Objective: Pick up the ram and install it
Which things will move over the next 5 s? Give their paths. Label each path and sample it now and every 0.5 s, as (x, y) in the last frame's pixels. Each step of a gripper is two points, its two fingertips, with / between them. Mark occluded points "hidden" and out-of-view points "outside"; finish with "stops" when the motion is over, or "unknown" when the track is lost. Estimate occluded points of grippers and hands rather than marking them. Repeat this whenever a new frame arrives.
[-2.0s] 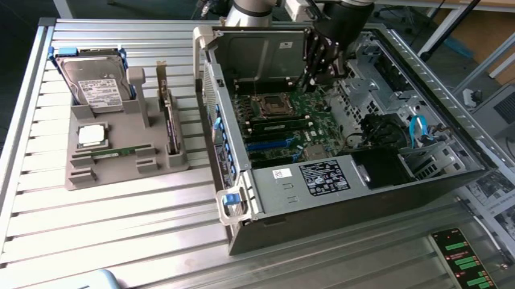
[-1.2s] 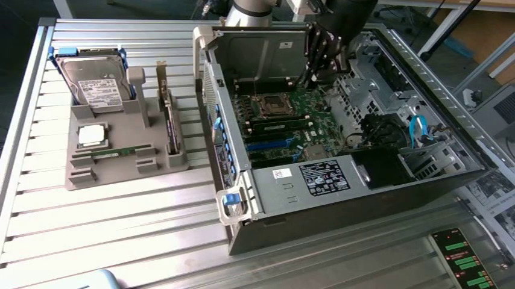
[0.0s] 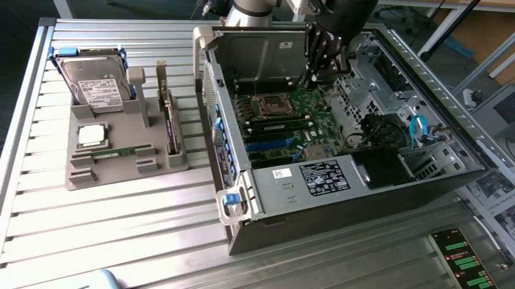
gripper: (309, 82)/(311, 86) (310, 84)/(310, 84) (310, 84)/(310, 84) (311, 84)/(311, 84) (317, 84)/(317, 84) (325, 84)/(325, 84) (330, 83)/(330, 83) (330, 83)/(330, 84) (328, 86)/(328, 86) (327, 90)/(327, 90) (325, 93)/(325, 93)

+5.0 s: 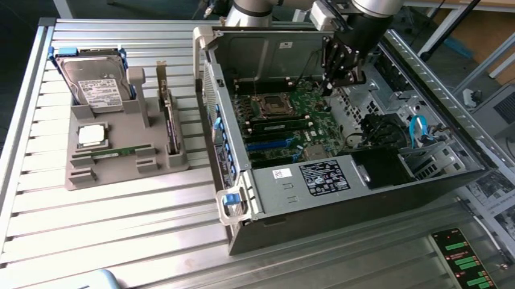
gripper: (325, 93)/(325, 93) (323, 97)/(323, 97) (322, 100)/(322, 100) (320, 103)/(320, 103) (319, 106)/(319, 106) (317, 109)/(317, 109) (316, 112)/(316, 112) (316, 112)/(316, 112) (315, 114)/(315, 114) stops

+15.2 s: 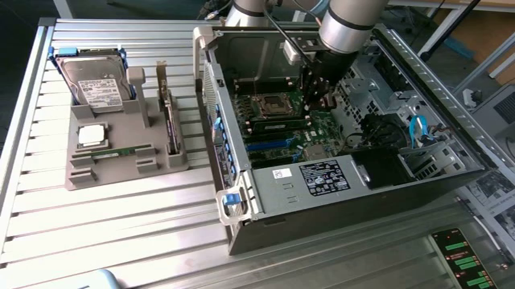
gripper: (305, 113)/(305, 113) (297, 113)/(297, 113) (291, 114)/(291, 114) (286, 114)/(286, 114) (281, 115)/(281, 115) (276, 115)/(276, 115) stops

